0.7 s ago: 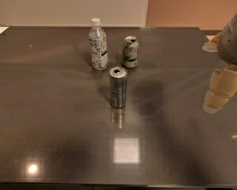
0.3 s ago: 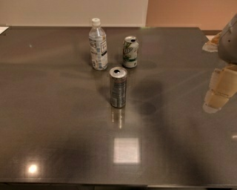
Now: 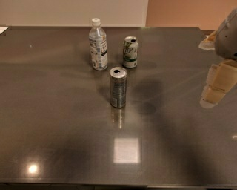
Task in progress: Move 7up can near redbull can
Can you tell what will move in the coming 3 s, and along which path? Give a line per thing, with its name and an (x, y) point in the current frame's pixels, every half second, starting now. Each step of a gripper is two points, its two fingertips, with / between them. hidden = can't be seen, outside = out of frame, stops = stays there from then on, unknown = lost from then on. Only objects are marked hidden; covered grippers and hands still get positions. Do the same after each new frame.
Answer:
robot gripper: (206, 105)/(200, 46) (196, 92)/(192, 39) (186, 81)/(183, 34) (175, 72)/(174, 29) (174, 69)/(173, 30) (177, 70)/(175, 32) (180, 71)/(178, 35)

